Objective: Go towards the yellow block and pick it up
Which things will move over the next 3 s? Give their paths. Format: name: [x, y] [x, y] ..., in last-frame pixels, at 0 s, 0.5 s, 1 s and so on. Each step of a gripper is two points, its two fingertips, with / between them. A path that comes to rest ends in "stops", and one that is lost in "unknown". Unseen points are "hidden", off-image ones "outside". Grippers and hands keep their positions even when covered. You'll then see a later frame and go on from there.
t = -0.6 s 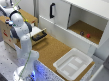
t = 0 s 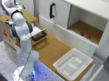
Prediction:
gripper: [17, 15]/[10, 16] [25, 14]/[19, 16] [29, 15]/[24, 17] [30, 15]/[25, 18] [30, 17]/[26, 19] [29, 17]/[25, 19] [28, 18]/[26, 19]

